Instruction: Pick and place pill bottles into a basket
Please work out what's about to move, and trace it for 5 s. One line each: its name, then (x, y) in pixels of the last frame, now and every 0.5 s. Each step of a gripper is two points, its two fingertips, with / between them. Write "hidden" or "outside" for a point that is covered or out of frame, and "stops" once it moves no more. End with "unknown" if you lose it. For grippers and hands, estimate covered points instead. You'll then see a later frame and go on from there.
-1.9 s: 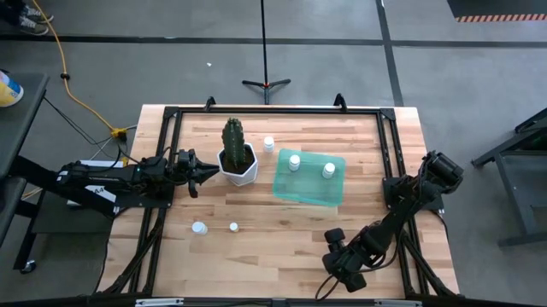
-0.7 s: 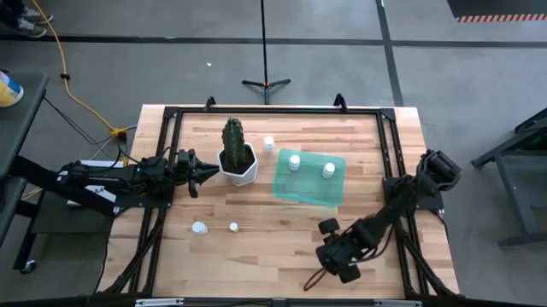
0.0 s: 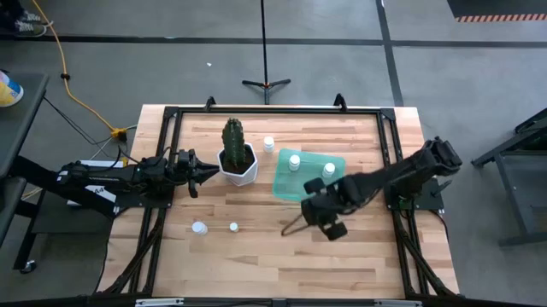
robot's right gripper: (316, 217)/(313, 211) (309, 186)/(306, 180) (306, 169)/(305, 163) (313, 171)/(312, 165) (315, 175)/(313, 168) (304, 168)/(302, 156) (272, 138)/(273, 127) (270, 142)/(274, 129) (262, 144)/(266, 131) (266, 145)/(269, 132) (266, 146)/(270, 133)

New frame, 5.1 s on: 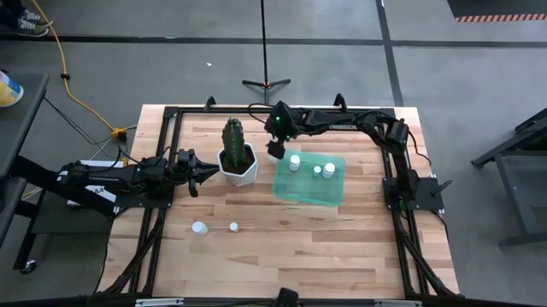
small white pill bottle: (316, 171) (317, 172) (322, 175) (328, 181) (336, 184) stops
green plastic basket: (309, 177) (310, 178) (315, 181) (319, 186) (327, 189) (327, 188) stops
white pill bottle: (294, 163) (295, 163) (300, 165) (306, 170) (316, 172) stops
white pill bottle: (328, 171) (329, 171) (333, 174) (340, 180) (348, 185) (348, 183) (348, 182) stops
robot's right gripper: (266, 145)/(270, 132) (268, 153)/(269, 140) (278, 158)/(275, 144) (282, 165)/(274, 152) (286, 166)/(277, 154) (282, 168)/(273, 157) (283, 163)/(276, 152) (285, 164)/(279, 154) (283, 163)/(279, 155) (284, 161)/(280, 154) (272, 156)/(270, 149)

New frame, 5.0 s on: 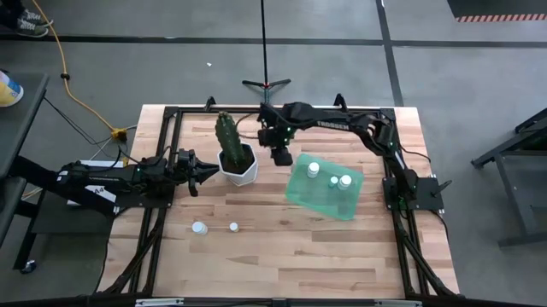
white pill bottle: hidden hidden (297, 144) (300, 150) (303, 163) (301, 173) (300, 180) stops
robot's right gripper: (272, 156)/(270, 149) (286, 156)/(285, 150) (293, 152)/(293, 146) (297, 147)/(300, 141) (302, 161)/(306, 156) (297, 176)/(301, 170) (296, 180)/(300, 174) (296, 181)/(300, 175) (295, 183)/(300, 175) (290, 185)/(294, 177) (312, 175)/(313, 170)

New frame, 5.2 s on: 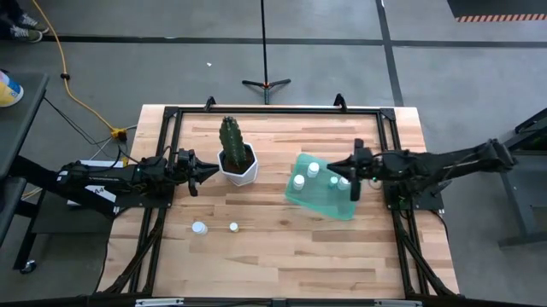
robot's left gripper: (219, 166)/(219, 170) (219, 166)/(219, 170) (218, 165)/(219, 169) (216, 162)/(214, 172) (206, 177)/(204, 185) (219, 186)/(216, 194) (213, 192)/(210, 205) (205, 211)/(203, 226) (198, 216)/(197, 231) (194, 220)/(193, 234) (197, 216)/(195, 234)
robot's right gripper: (327, 167)/(327, 167) (339, 169)/(339, 169) (348, 163)/(348, 163) stops

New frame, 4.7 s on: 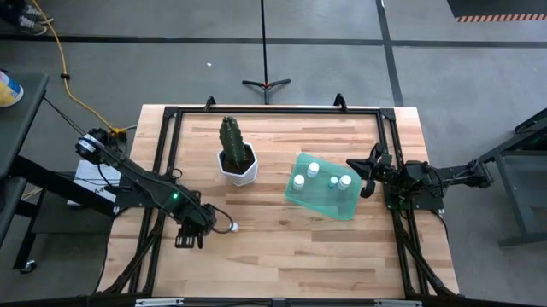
large white pill bottle: hidden hidden hidden hidden hidden hidden hidden (248, 214) (281, 197) hidden hidden
robot's left gripper: (196, 219)/(194, 233) (199, 215)/(197, 237) (198, 216)/(196, 235) (199, 219)/(198, 235) (201, 220)/(199, 235) (200, 222)/(199, 235) (207, 222)/(206, 236) (245, 201)/(245, 216) (281, 188)/(279, 202) (296, 183)/(295, 196) (307, 181)/(305, 194)

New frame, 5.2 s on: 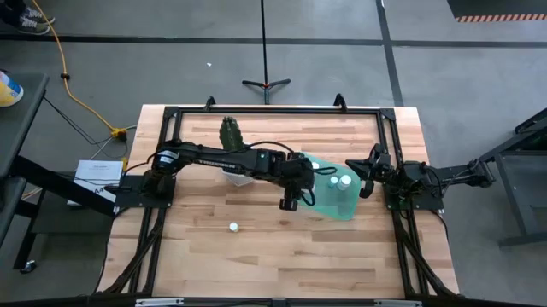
large white pill bottle: hidden hidden hidden hidden (308, 188) (317, 186) stops
robot's left gripper: (304, 179)/(303, 193) (297, 182)/(295, 194) (293, 186)/(289, 198) (293, 186)/(288, 198) (294, 185)/(287, 199) (292, 180)/(287, 195) (287, 181)/(286, 194) (252, 196)/(251, 207) (233, 207)/(234, 218) (228, 212)/(228, 230) (233, 212)/(234, 233)

